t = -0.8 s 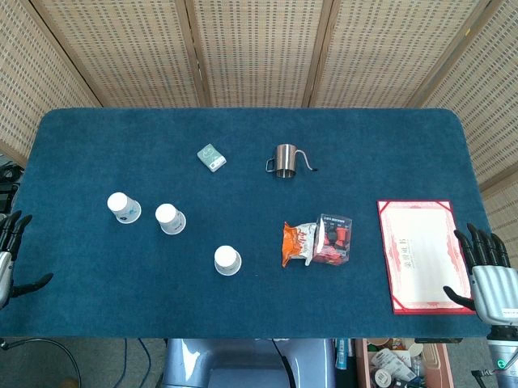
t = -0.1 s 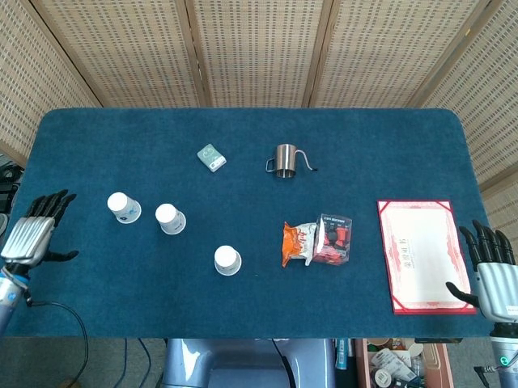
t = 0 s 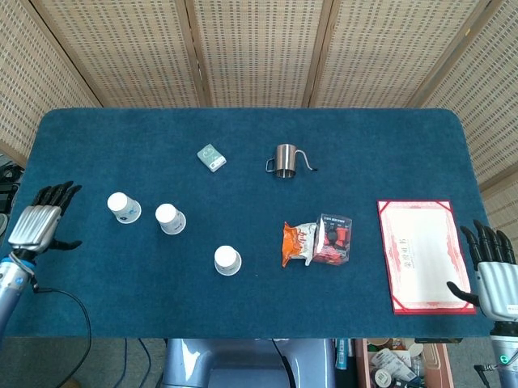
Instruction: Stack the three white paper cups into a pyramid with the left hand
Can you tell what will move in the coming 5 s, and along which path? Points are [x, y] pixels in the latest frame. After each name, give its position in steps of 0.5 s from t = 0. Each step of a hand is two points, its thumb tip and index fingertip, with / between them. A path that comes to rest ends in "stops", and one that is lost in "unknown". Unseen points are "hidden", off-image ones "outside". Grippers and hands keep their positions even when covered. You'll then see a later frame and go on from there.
white paper cup: [124, 208] [124, 208] [124, 206] [133, 210] [139, 214] [144, 213] hidden hidden [145, 213] stops
left robot hand: [81, 242]/[81, 186] [117, 221]/[119, 179] [122, 216]/[124, 187] [128, 218]/[130, 193] [135, 221]/[137, 197] [139, 222]/[145, 189] [151, 231]/[167, 188] [174, 248]/[202, 202] [210, 272]/[249, 238] [216, 271]/[244, 246] [212, 261]/[232, 241]
right robot hand: [448, 283]/[461, 227] [450, 282]/[463, 226] [452, 281]/[466, 226] [452, 282]/[466, 226] [453, 282]/[468, 226] [455, 282]/[470, 226] [454, 281]/[469, 226] [454, 281]/[469, 226] [459, 281]/[476, 225] stops

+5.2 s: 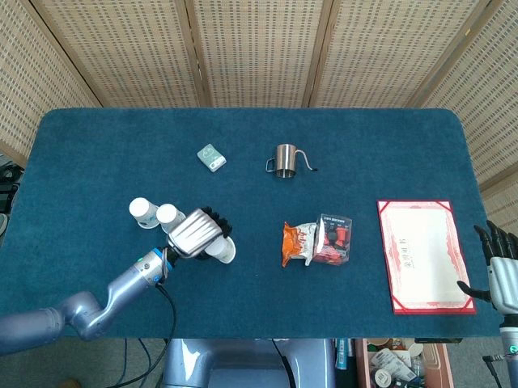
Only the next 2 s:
white paper cup: [219, 247] [142, 210] [134, 204] [144, 201] [151, 200]
left robot hand: [209, 256]/[227, 236] [136, 222]/[142, 196] [130, 216]/[134, 190] [139, 213]/[146, 177] [142, 213]/[155, 160]

